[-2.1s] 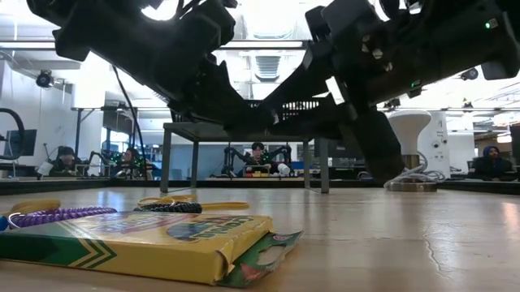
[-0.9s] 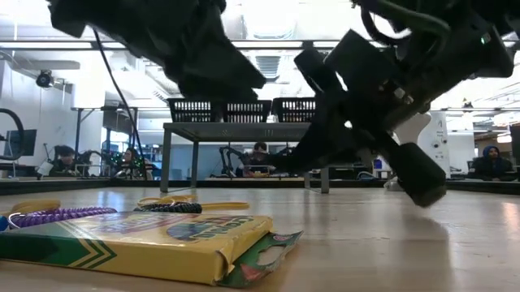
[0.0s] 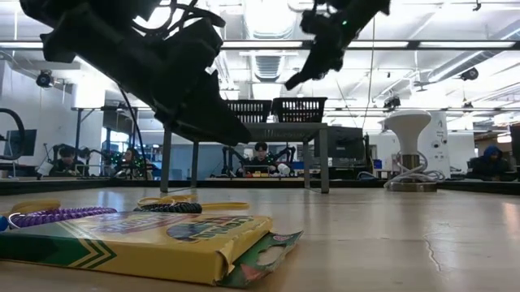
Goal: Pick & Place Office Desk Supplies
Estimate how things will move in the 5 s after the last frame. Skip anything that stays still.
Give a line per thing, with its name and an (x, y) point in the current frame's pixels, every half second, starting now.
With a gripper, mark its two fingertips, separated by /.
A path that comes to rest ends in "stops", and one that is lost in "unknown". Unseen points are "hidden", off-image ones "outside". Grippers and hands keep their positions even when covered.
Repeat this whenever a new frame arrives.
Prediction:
small black looped item: (295, 81) (301, 111) (303, 113) hidden hidden hidden (303, 113) (303, 113) (303, 113) hidden hidden
yellow rubber band: (167, 200) (167, 200) (167, 200) (167, 200) (165, 201) (212, 164) (297, 76) (303, 29) (302, 97) hidden hidden
yellow rubber band: (210, 205) (210, 205) (210, 205) (210, 205) (210, 205) (233, 180) (249, 144) (271, 201) stops
robot's left gripper: (238, 143)/(249, 140) (237, 144)/(247, 142) (193, 145)/(200, 143) (185, 143)/(196, 140) (168, 143)/(180, 140) stops
robot's right gripper: (298, 78)/(299, 79) (286, 67)/(288, 71) (287, 47)/(280, 52) (220, 147)/(219, 150) (163, 209)/(173, 204) (242, 188)/(242, 188) (281, 47)/(281, 47) (284, 14)/(284, 14) (294, 89)/(294, 89) (290, 72)/(295, 75) (287, 80)/(282, 84)

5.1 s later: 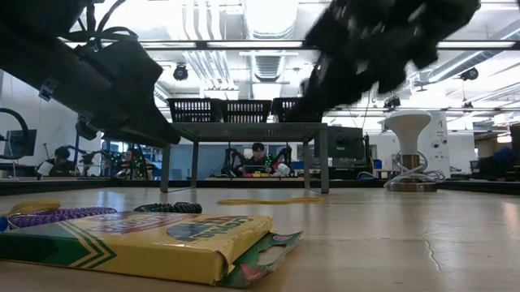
yellow rubber band: (271, 201) (271, 201) (292, 200) (272, 114) (311, 75) (298, 99) hidden hidden hidden hidden hidden
robot's left gripper: (167, 144)/(179, 140) (167, 144)/(179, 140) (167, 144)/(179, 140) (166, 144)/(179, 141) (166, 144)/(179, 141) (166, 144)/(179, 141) (166, 144)/(178, 141) (168, 142)/(181, 138) (183, 140)/(191, 136) (192, 149)/(186, 143) (185, 217)/(173, 222)
robot's right gripper: (288, 111)/(282, 115) (280, 204)/(273, 201) (317, 198)/(316, 198) (276, 50)/(276, 50) (297, 46)/(297, 46) (288, 87)/(288, 87) (282, 58)/(284, 60) (299, 59)/(295, 61) (300, 126)/(295, 125) (291, 167)/(284, 163) (299, 166)/(293, 163)

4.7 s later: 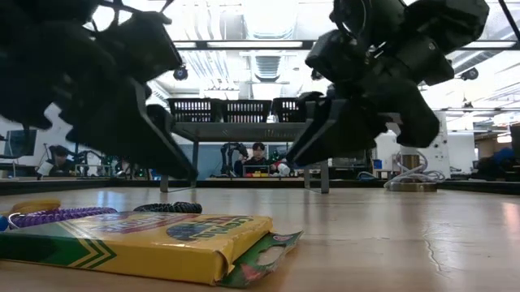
black spiral keychain: (168, 208) (176, 208) (200, 141) (206, 55) (196, 96) hidden hidden hidden hidden hidden hidden
yellow rubber band: (31, 208) (31, 208) (31, 208) (31, 208) (31, 208) (31, 208) (31, 208) (31, 208) (26, 209) (90, 168) (188, 126)
robot's left gripper: (196, 179)/(186, 178) (182, 221)/(174, 225) (197, 120)/(197, 120) (202, 45)/(203, 45) (194, 88)/(197, 88) (206, 81)/(212, 75) (157, 77)/(149, 70) (93, 143)/(77, 140) (49, 217)/outside (85, 203)/(83, 204) (193, 111)/(193, 111)
robot's right gripper: (296, 165)/(289, 162) (299, 167)/(294, 165) (300, 168)/(294, 165) (300, 168)/(294, 166) (300, 168)/(295, 166) (299, 167)/(294, 165) (293, 161)/(289, 159) (291, 158)/(287, 156) (290, 157)/(286, 156) (290, 157)/(286, 155) (270, 102)/(269, 103)

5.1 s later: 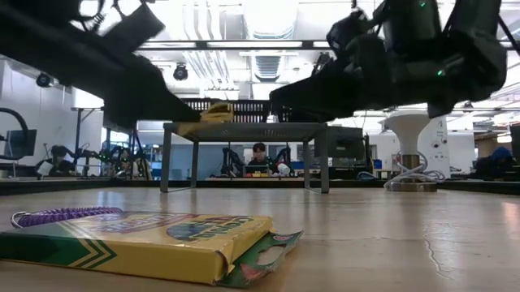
yellow rubber band: (208, 118) (219, 132) (218, 131) (233, 122) (282, 71) (295, 92) (289, 92) (294, 91) hidden hidden hidden
robot's left gripper: (200, 117)/(200, 117) (211, 130)/(211, 130) (212, 131)/(212, 131) (211, 134)/(217, 136) (209, 134)/(220, 136) (209, 135)/(219, 137) (208, 136)/(218, 139) (207, 137)/(217, 140) (206, 139)/(216, 142) (207, 140)/(217, 143) (176, 149)/(169, 149)
robot's right gripper: (270, 97)/(269, 99) (250, 102)/(251, 109) (223, 133)/(226, 136) (238, 134)/(239, 134) (290, 51)/(291, 51) (293, 86)/(294, 86) (280, 79)/(286, 79) (298, 88)/(304, 87) (301, 66)/(307, 73) (288, 54)/(287, 63) (340, 93)/(318, 97)

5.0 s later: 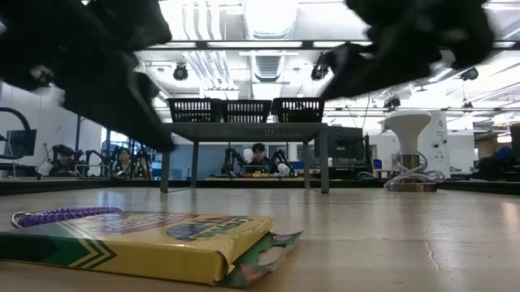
purple spiral keychain: (66, 217) (66, 217) (113, 165) (171, 102) (210, 75) (204, 105) hidden hidden hidden hidden hidden
robot's left gripper: (176, 149)/(169, 149) (123, 187)/(106, 184) (111, 221)/(103, 224) (201, 46)/(202, 48) (214, 70)/(216, 71) (210, 92)/(214, 90) (192, 75)/(199, 72) (121, 97)/(106, 96) (35, 138)/outside outside (14, 219)/(10, 220)
robot's right gripper: (340, 93)/(318, 97) (347, 104)/(323, 105) (346, 107)/(323, 107) (346, 108)/(323, 108) (344, 110)/(322, 109) (343, 113)/(322, 111) (343, 115)/(323, 114) (338, 112)/(319, 111) stops

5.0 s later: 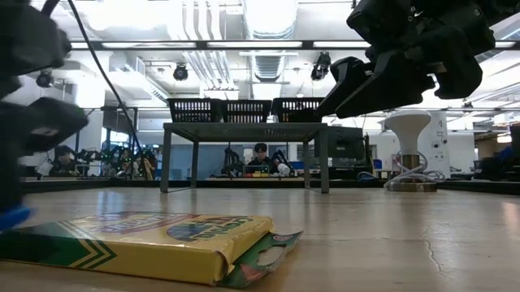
blue spiral keychain: (8, 219) (201, 38) (207, 60) (203, 92) (200, 118) stops
robot's left gripper: (14, 219)/(10, 220) (201, 34)/(202, 35) (205, 76)/(207, 76) (193, 98)/(200, 99) (208, 69)/(213, 65) (192, 34)/(187, 25) (194, 68)/(186, 58) (199, 85)/(183, 79) (44, 140)/outside (10, 141)/outside outside
robot's right gripper: (337, 115)/(319, 114) (337, 114)/(318, 113) (337, 115)/(319, 114) (340, 119)/(321, 117) (339, 123)/(321, 121) (338, 116)/(320, 117) (360, 52)/(333, 72) (354, 55)/(339, 77) (308, 77)/(300, 94) (287, 107)/(279, 109) (284, 107)/(276, 106)

